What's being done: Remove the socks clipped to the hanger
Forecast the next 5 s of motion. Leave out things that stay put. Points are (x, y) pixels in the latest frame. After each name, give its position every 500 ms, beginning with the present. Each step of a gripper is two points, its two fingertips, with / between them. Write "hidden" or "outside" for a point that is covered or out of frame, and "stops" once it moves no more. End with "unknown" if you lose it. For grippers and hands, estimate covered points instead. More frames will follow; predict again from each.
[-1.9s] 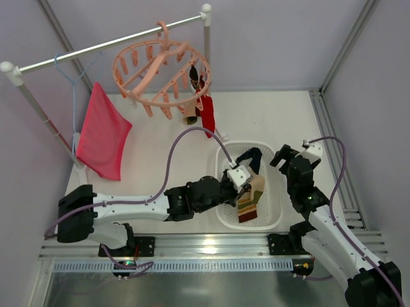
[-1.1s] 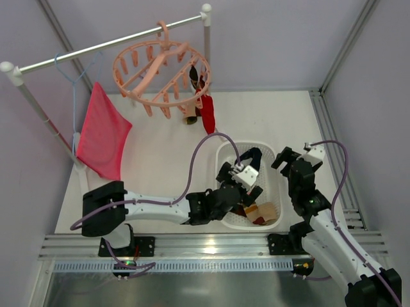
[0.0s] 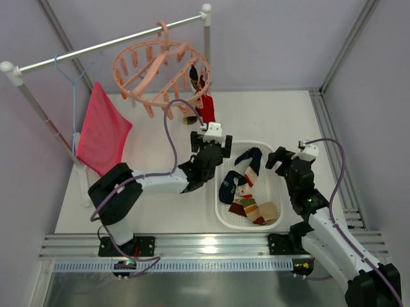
red sock: (207, 113) (207, 113) (207, 113) (204, 113) (199, 115) (193, 119) (183, 129) (174, 139) (179, 145) stops
tan striped sock: (192, 101) (192, 101) (192, 101) (193, 101) (195, 100) (196, 101) (197, 104) (195, 110) (196, 113) (196, 114) hidden
brown argyle sock: (199, 96) (199, 96) (199, 96) (200, 96) (202, 97) (202, 98) (202, 100) (201, 104) (201, 106) (201, 106) hidden
robot's left gripper: (202, 136)/(225, 139) (200, 126)/(222, 124) (201, 120)/(221, 117) (208, 118)/(208, 118) (202, 125)/(202, 125) (195, 129)/(195, 129) (183, 138)/(183, 138) (171, 146)/(171, 146) (179, 153)/(179, 153) stops
robot's right gripper: (270, 154)/(290, 160) (267, 152)/(287, 156) (264, 151)/(284, 154) (264, 151)/(283, 155) (262, 154)/(282, 157) (261, 155)/(280, 158) (250, 158)/(269, 158) (223, 159)/(243, 155) (202, 141)/(225, 135) (185, 126)/(209, 117) (173, 128)/(196, 116)

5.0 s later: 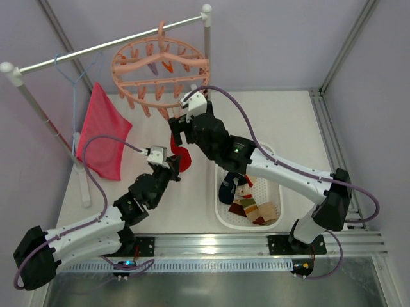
red sock: (180, 148) (180, 148) (180, 148) (180, 148) (181, 156) (181, 162) (183, 163) (195, 168) (242, 186) (255, 197) (259, 194)
robot's left gripper: (180, 154)/(180, 154) (180, 155)/(180, 155) (179, 154)/(179, 154) (179, 154)/(179, 154) (179, 155)/(179, 155) (180, 156)/(180, 156) (180, 156)/(180, 156) (195, 161)/(195, 161) (247, 176)/(247, 176) (258, 193)/(258, 193) (253, 179)/(267, 200)
robot's right gripper: (173, 128)/(196, 116) (166, 127)/(188, 116) (163, 121)/(184, 111) (168, 114)/(183, 108) (176, 110)/(177, 109) (172, 114)/(184, 110) (182, 131)/(200, 124) (237, 138)/(259, 137) (267, 137)/(289, 140) (272, 148)/(293, 152) (271, 151)/(292, 156)

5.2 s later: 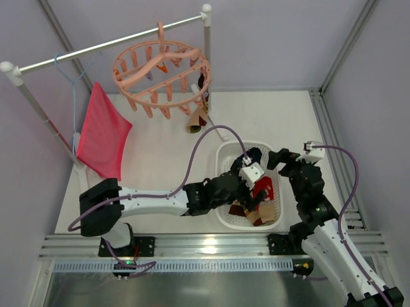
tan striped sock: (198, 111) (198, 111) (198, 111) (198, 111) (197, 110) (196, 108) (196, 115) (197, 123) (189, 132) (183, 142) (186, 148)
brown argyle sock: (203, 104) (203, 104) (203, 104) (203, 104) (203, 104) (203, 104) (205, 113) (211, 123) (210, 124) (207, 127) (204, 131)
robot's left gripper: (249, 176)/(265, 196) (205, 142)/(228, 152) (203, 134)/(225, 140) (202, 124)/(223, 127) (195, 115)/(215, 117) (203, 110)/(203, 110) (198, 120)/(198, 120) (201, 123)/(201, 123) (185, 127)/(185, 127) (179, 143)/(179, 143) (185, 152)/(185, 152)
robot's right gripper: (271, 152)/(292, 156) (268, 153)/(289, 157) (262, 152)/(281, 155) (258, 150)/(277, 153) (254, 150)/(273, 152) (255, 149)/(274, 150) (256, 152)/(274, 153) (256, 154)/(275, 155) (250, 158)/(268, 157) (226, 162)/(243, 158) (209, 154)/(224, 145)

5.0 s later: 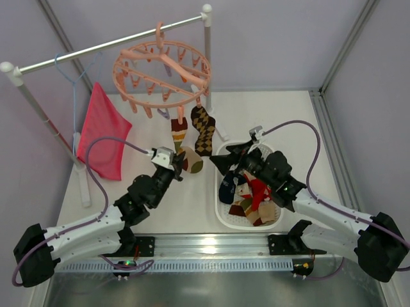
tan striped sock: (186, 148) (183, 148) (184, 148) (185, 149) (185, 151) (189, 159) (191, 163) (195, 165) (202, 165) (220, 176) (239, 195)
robot's left gripper: (184, 151)/(184, 151) (184, 152)/(184, 152) (186, 153)/(186, 153) (186, 153)/(186, 153) (187, 154)/(187, 154) (188, 154)/(188, 154) (190, 156)/(190, 156) (191, 158)/(192, 158) (201, 159)/(201, 159) (218, 167)/(218, 167) (243, 196)/(243, 196)
robot's right gripper: (211, 156)/(226, 147) (192, 128)/(208, 114) (183, 133)/(197, 118) (173, 127)/(188, 113) (169, 121)/(183, 109) (174, 115)/(175, 113) (169, 119)/(181, 109) (187, 126)/(203, 117) (249, 134)/(270, 135) (266, 147)/(285, 153) (269, 150)/(288, 155)

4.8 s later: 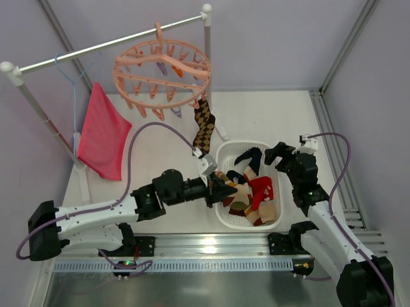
tan striped sock: (235, 193) (246, 201) (251, 206) stops
brown argyle sock: (204, 126) (203, 126) (203, 127) (203, 127) (204, 127) (204, 127) (204, 127) (203, 125) (203, 128) (205, 132) (198, 143)
robot's left gripper: (237, 189)/(237, 189) (252, 202)/(252, 202) (253, 191)/(266, 211) (223, 165)/(244, 181) (179, 147)/(202, 152) (192, 141)/(212, 146) (195, 124)/(215, 127) (196, 125)/(205, 125) (196, 129)/(196, 129) (202, 134)/(202, 134) (193, 146)/(193, 146)
robot's right gripper: (267, 150)/(286, 156) (270, 151)/(289, 157) (271, 151)/(290, 157) (271, 152)/(290, 158) (269, 153)/(289, 158) (265, 153)/(284, 157) (262, 152)/(281, 155) (259, 152)/(277, 155) (258, 152)/(276, 155) (256, 152)/(274, 153) (238, 161)/(254, 157)

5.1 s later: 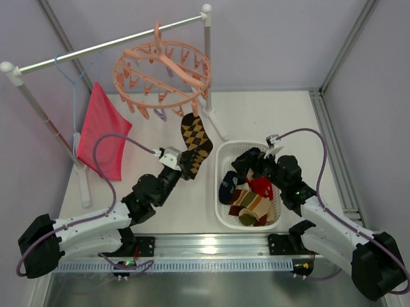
brown argyle sock: (196, 146) (195, 153) (194, 154) (195, 156) (195, 157) (195, 157) (196, 161) (198, 168) (196, 171) (192, 166) (202, 152)
robot's left gripper: (193, 149)/(193, 149) (193, 161)/(193, 161) (190, 161)/(190, 161) (193, 164)/(193, 164) (194, 165)/(194, 165) (196, 166)/(196, 166) (196, 166)/(196, 166) (196, 167)/(196, 167) (196, 167)/(196, 167) (187, 158)/(187, 158) (206, 141)/(206, 141)
robot's right gripper: (233, 162)/(249, 158) (217, 152)/(234, 146) (198, 109)/(217, 99) (191, 119)/(207, 107) (181, 127)/(197, 115) (174, 117)/(188, 105) (173, 117)/(178, 112) (172, 115)/(178, 110) (179, 126)/(194, 116) (209, 145)/(227, 138) (256, 139)/(276, 141)

